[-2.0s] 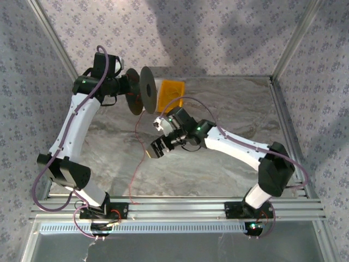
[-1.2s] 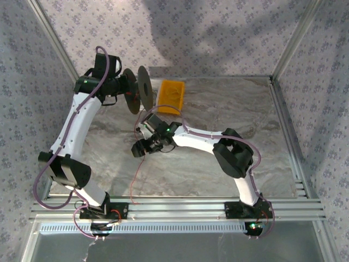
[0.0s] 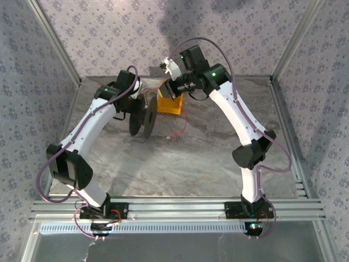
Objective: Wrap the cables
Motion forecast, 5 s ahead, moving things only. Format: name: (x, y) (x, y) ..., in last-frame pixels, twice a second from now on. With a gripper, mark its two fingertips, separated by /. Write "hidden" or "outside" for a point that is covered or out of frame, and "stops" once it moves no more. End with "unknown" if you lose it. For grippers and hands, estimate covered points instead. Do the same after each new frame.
dark grey spool: (143, 116) (148, 110) (152, 103) (153, 89) (144, 77) (134, 73) (133, 91) (141, 108) (150, 123) (156, 118) (150, 124)
thin red cable: (164, 106) (168, 106) (170, 105) (158, 96) (148, 88) (137, 86) (137, 102) (145, 111) (154, 117) (157, 119) (146, 128)
robot's left gripper: (134, 107)/(135, 107) (140, 115)/(140, 115) (136, 95)/(136, 95) (135, 85)/(136, 86) (123, 75)/(123, 75) (113, 73)/(114, 73) (123, 87)/(124, 87) (135, 101)/(136, 101) (141, 114)/(142, 115) (144, 111)/(145, 112) (140, 118)/(140, 118)
robot's right gripper: (160, 92)/(160, 92) (180, 93)/(180, 93) (178, 109)/(179, 109) (177, 115)/(180, 113) (180, 123)/(182, 122) (173, 127)/(173, 126) (135, 129)/(136, 128) (147, 112)/(147, 111) (164, 111)/(165, 111) (176, 112)/(176, 112) (190, 105)/(191, 104)

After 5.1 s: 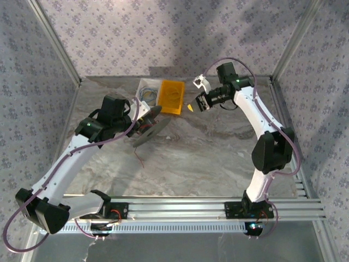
dark grey spool: (149, 126) (155, 105) (158, 100) (159, 98) (154, 102) (151, 109) (160, 118) (162, 120) (166, 120) (169, 117) (172, 117)
thin red cable: (144, 130) (153, 110) (154, 105) (155, 103) (154, 109) (154, 115) (160, 116) (162, 117) (167, 115) (169, 111) (172, 110)
robot's left gripper: (139, 117)/(140, 118) (143, 95)/(144, 95) (146, 93)/(147, 93) (146, 90)/(147, 90) (145, 89)/(146, 89) (145, 97)/(146, 98) (150, 113)/(150, 113) (149, 115)/(149, 116) (153, 112)/(153, 113) (158, 104)/(158, 105) (162, 105)/(163, 105)
robot's right gripper: (188, 107)/(192, 104) (175, 135)/(185, 129) (163, 137)/(171, 133) (166, 140)/(169, 139) (167, 142)/(167, 141) (158, 117)/(159, 117) (180, 99)/(181, 99) (186, 108)/(186, 108) (181, 116)/(181, 116) (177, 120)/(177, 120) (183, 117)/(184, 116)

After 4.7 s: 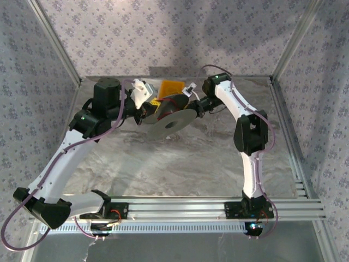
dark grey spool: (170, 116) (174, 118) (173, 117) (172, 119) (172, 122) (172, 126) (169, 119) (167, 117) (167, 123) (167, 129) (165, 129)
thin red cable: (170, 110) (174, 111) (174, 109) (172, 112) (170, 116) (167, 121) (165, 118) (164, 117) (165, 120) stops
robot's left gripper: (160, 102)/(160, 103) (163, 104)/(163, 105) (161, 104)/(162, 104) (163, 108)/(163, 108) (164, 106)/(164, 106) (166, 108)/(167, 109) (164, 101)/(165, 101) (162, 101)/(163, 101) (162, 103)/(163, 103) (164, 110)/(165, 110) (161, 113)/(161, 114)
robot's right gripper: (178, 119)/(178, 119) (183, 113)/(187, 109) (194, 101)/(202, 98) (200, 105)/(207, 96) (191, 116)/(196, 102) (189, 122)/(195, 106) (181, 127)/(186, 110) (165, 132)/(170, 114) (168, 117)/(168, 117) (185, 100)/(185, 99) (196, 98)/(196, 98)

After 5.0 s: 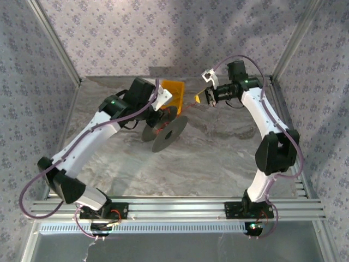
dark grey spool: (165, 129) (165, 119) (168, 109) (171, 98) (155, 114) (156, 117) (157, 121) (158, 122) (161, 124) (164, 126) (166, 121)
thin red cable: (166, 122) (165, 116) (166, 106) (166, 96) (155, 117) (156, 120) (156, 123) (157, 124) (161, 122) (165, 120) (167, 114)
robot's left gripper: (161, 113)/(161, 114) (158, 105)/(159, 106) (160, 83)/(161, 83) (156, 85)/(156, 85) (149, 96)/(150, 96) (153, 101)/(153, 101) (154, 102)/(154, 103) (154, 103)/(155, 103) (155, 103)/(156, 104) (158, 111)/(159, 111) (165, 110)/(166, 110)
robot's right gripper: (196, 98)/(196, 98) (192, 108)/(192, 108) (191, 113)/(191, 113) (200, 106)/(200, 106) (181, 118)/(194, 104) (173, 133)/(179, 115) (164, 131)/(168, 116) (161, 128)/(163, 119) (162, 122)/(162, 121) (179, 99)/(179, 99) (201, 89)/(202, 89)

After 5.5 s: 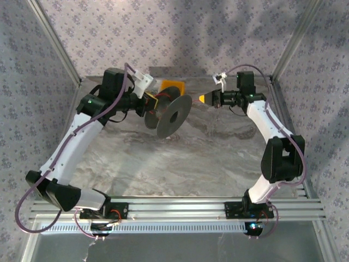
dark grey spool: (168, 112) (179, 104) (177, 95) (173, 94) (172, 92) (171, 90) (170, 89) (170, 88) (168, 89) (161, 95) (161, 110)
thin red cable: (168, 105) (174, 99) (173, 92) (171, 91) (171, 91) (170, 91) (169, 91) (169, 91) (166, 92) (157, 97) (157, 107)
robot's left gripper: (156, 100)/(157, 101) (162, 92)/(162, 92) (157, 80)/(157, 80) (152, 73)/(153, 73) (149, 80)/(150, 79) (147, 81)/(147, 81) (146, 85)/(146, 84) (148, 86)/(148, 85) (146, 86)/(147, 85) (135, 81)/(135, 80) (137, 79)/(138, 79)
robot's right gripper: (201, 98)/(201, 98) (198, 98)/(198, 98) (194, 96)/(194, 96) (189, 99)/(189, 99) (190, 101)/(190, 101) (186, 99)/(186, 99) (178, 98)/(179, 98) (176, 98)/(176, 98) (176, 100)/(177, 100) (170, 120)/(178, 115) (179, 124)/(190, 117)

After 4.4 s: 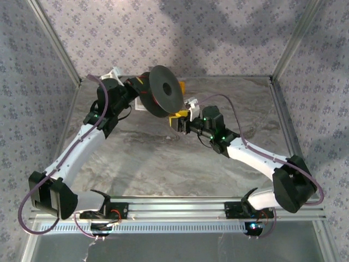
dark grey spool: (161, 92) (161, 107) (160, 122) (162, 133) (162, 130) (166, 128) (169, 126) (172, 124) (174, 121) stops
thin red cable: (157, 95) (157, 105) (157, 115) (161, 128) (162, 127) (165, 123) (169, 119) (172, 115) (173, 113) (174, 112) (176, 112)
robot's left gripper: (138, 81)/(139, 80) (133, 80)/(133, 80) (156, 99)/(156, 99) (166, 112)/(167, 113) (169, 112)/(170, 112) (169, 112)/(169, 113) (160, 105)/(161, 106) (157, 109)/(157, 109) (153, 107)/(153, 107) (154, 108)/(154, 108) (147, 105)/(155, 111)
robot's right gripper: (170, 118)/(176, 115) (176, 124)/(187, 117) (185, 117)/(193, 100) (178, 132)/(180, 112) (176, 130)/(176, 127) (175, 130)/(175, 130) (179, 127)/(179, 127) (184, 125)/(184, 125) (191, 119)/(191, 119) stops

